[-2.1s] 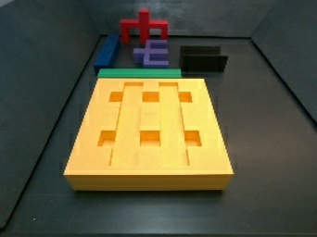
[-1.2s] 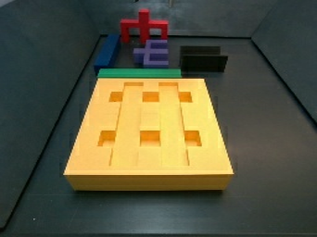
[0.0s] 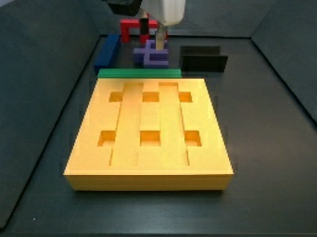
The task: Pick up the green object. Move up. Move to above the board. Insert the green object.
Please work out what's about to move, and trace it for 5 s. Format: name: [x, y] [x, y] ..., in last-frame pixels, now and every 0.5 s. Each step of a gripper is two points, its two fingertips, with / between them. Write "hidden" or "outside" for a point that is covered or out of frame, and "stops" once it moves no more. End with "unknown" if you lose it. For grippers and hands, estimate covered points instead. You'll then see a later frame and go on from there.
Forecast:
green bar: [140, 78] [140, 78] [140, 78] [140, 78] [140, 78] [140, 78] [140, 78] [141, 74] [142, 72] [141, 70] [141, 56]
robot gripper: [144, 35]/[159, 50] [145, 47]/[149, 65] [137, 57]/[135, 76] [133, 62]/[130, 80] [134, 65]/[132, 82] [135, 68]/[133, 83] [135, 72]/[134, 85] [136, 73]/[135, 83] [138, 71]/[137, 81] [137, 69]/[136, 78] [137, 54]/[136, 62]

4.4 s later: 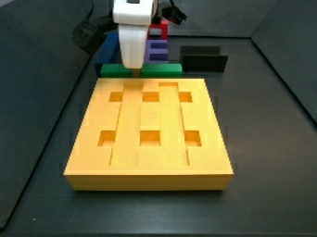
green bar: [141, 73] [141, 59] [142, 45] hidden hidden hidden hidden hidden hidden [147, 2] [133, 37]
robot gripper: [137, 72]/[136, 82] [137, 57]/[136, 65] [136, 41]/[135, 49] outside outside outside outside outside outside outside [112, 48]/[145, 48]

